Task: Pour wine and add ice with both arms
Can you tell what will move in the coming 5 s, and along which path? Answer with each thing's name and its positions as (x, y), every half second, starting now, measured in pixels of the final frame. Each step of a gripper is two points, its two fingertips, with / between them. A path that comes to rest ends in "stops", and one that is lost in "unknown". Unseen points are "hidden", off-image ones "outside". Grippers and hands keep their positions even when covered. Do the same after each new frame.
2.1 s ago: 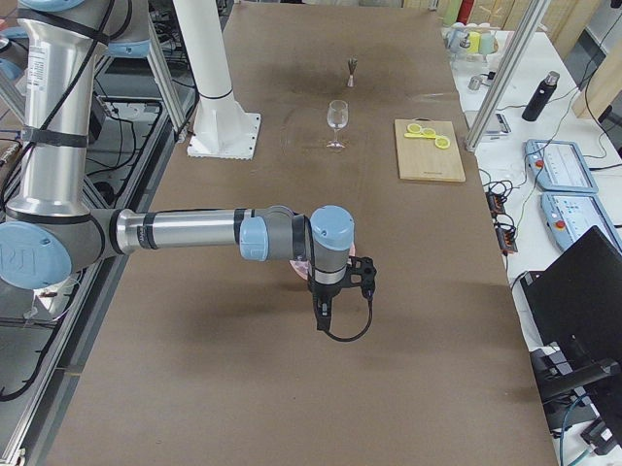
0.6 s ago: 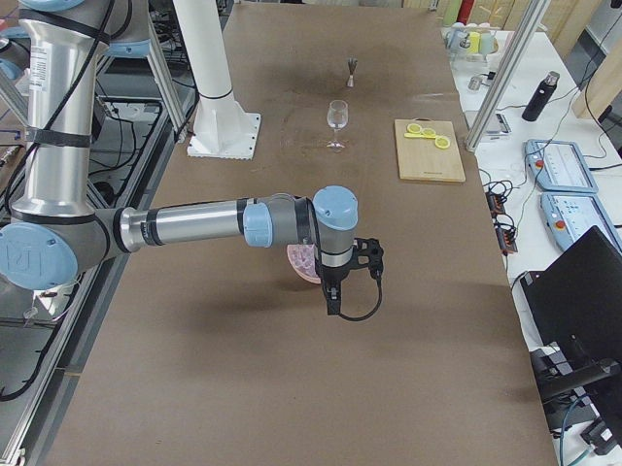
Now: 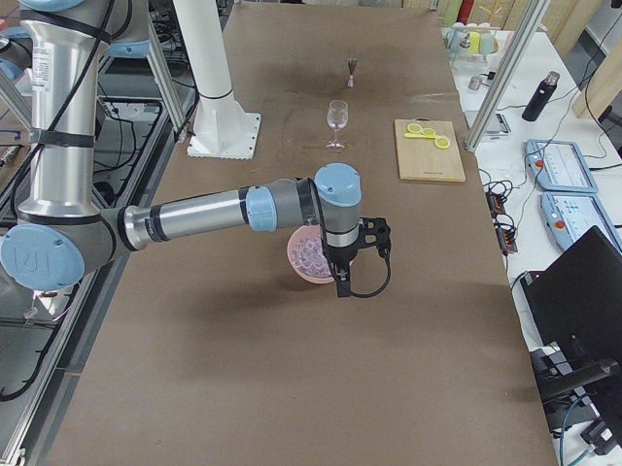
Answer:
robot's left gripper: outside/(340, 1) outside outside outside outside (372, 1)/(365, 8) (365, 14)/(358, 20) (361, 28)/(354, 37) (353, 36)/(346, 47) (346, 41)/(341, 52) (345, 56)/(342, 66)

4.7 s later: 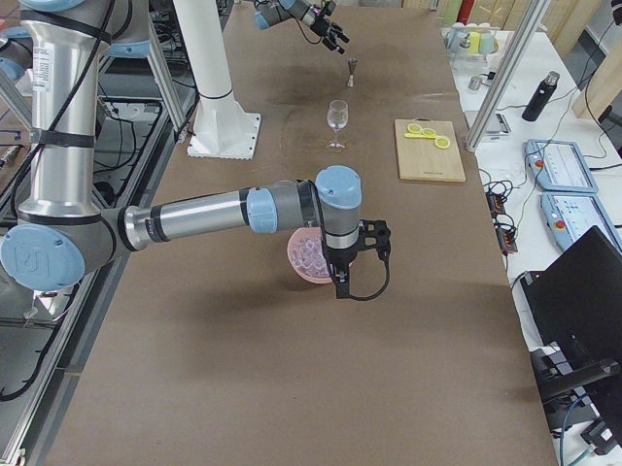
robot's left gripper: (345, 48)/(341, 58) (346, 57)/(343, 67) (347, 57)/(345, 67) (348, 63)/(346, 73) (350, 70)/(347, 80) (351, 69)/(349, 79) (352, 70)/(350, 80) (355, 71)/(353, 81) stops

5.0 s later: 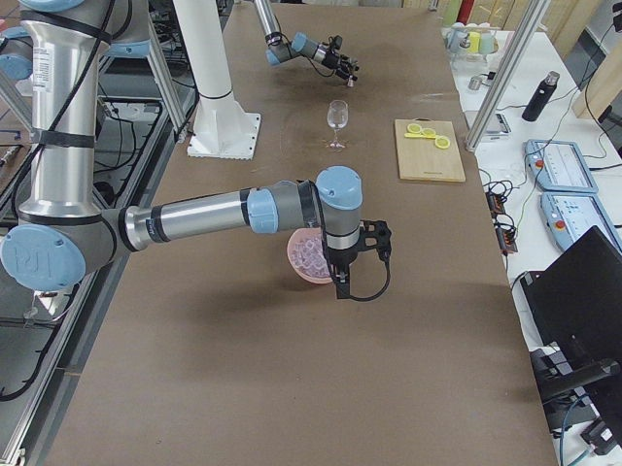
robot's left gripper: (355, 74)/(353, 84) (356, 76)/(355, 83) (356, 78)/(356, 80) (357, 73)/(356, 75) (354, 76)/(352, 78) (351, 90)/(348, 92) (348, 100)/(344, 103) (355, 96)/(351, 98) (354, 91)/(350, 93) (350, 92)/(346, 94) (349, 95)/(344, 97)

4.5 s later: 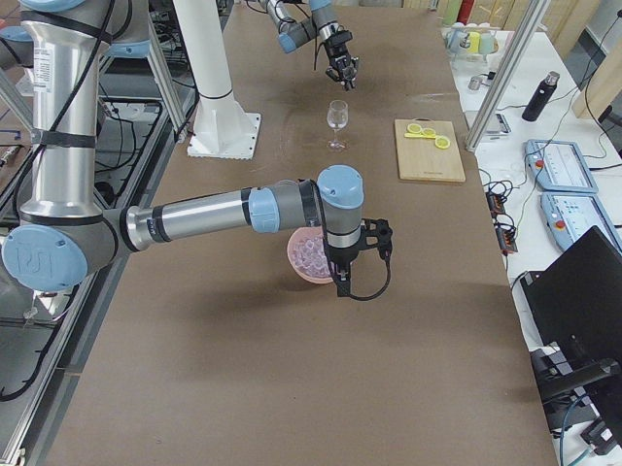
steel jigger: (349, 75) (344, 77) (340, 80) (335, 82) (335, 84) (335, 86) (336, 88) stops
robot's left gripper: (350, 92)/(346, 94) (348, 95)/(344, 97) (342, 98)/(337, 99) (336, 101)/(331, 102) (335, 102)/(331, 104) (335, 104)/(331, 105) (335, 104)/(331, 106) (336, 104)/(332, 106) (337, 102)/(333, 104) (339, 99)/(335, 101) (341, 97)/(336, 100)

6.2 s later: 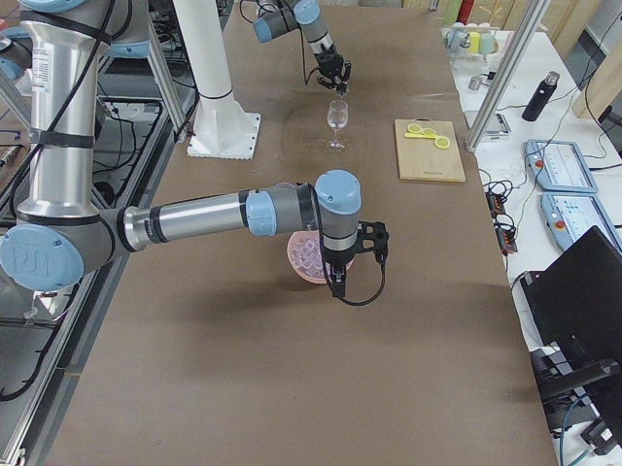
steel jigger: (341, 84) (339, 84) (336, 83) (336, 83) (336, 81) (336, 79) (335, 78) (339, 74) (343, 71) (347, 67) (350, 63)
robot's left gripper: (342, 95)/(338, 98) (339, 96)/(334, 98) (339, 92)/(334, 94) (339, 91)/(334, 94) (339, 90)/(335, 92) (340, 90)/(335, 93) (339, 87)/(334, 90) (338, 87)/(334, 90) (342, 85)/(337, 87) (345, 82)/(341, 84) (341, 78)/(337, 79)

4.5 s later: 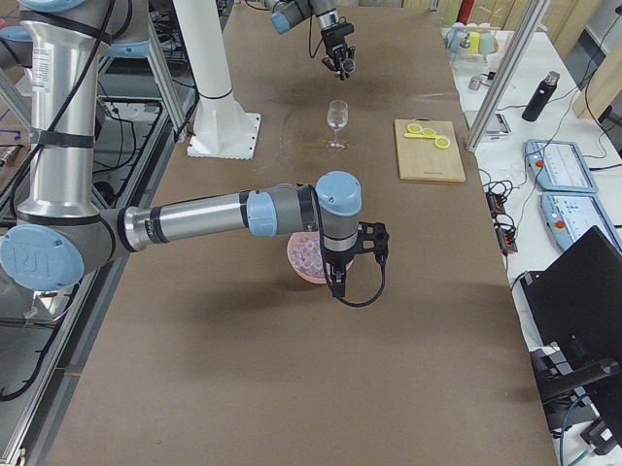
steel jigger: (347, 67) (351, 62) (355, 58) (359, 55) (362, 56) (352, 65) (349, 68) (347, 69) stops
robot's left gripper: (345, 82)/(340, 84) (341, 77)/(337, 79) (350, 76)/(347, 77) (364, 64)/(362, 66) (365, 68)/(363, 70) (355, 77)/(354, 80) (351, 78)/(349, 80) (349, 80)/(347, 82) stops

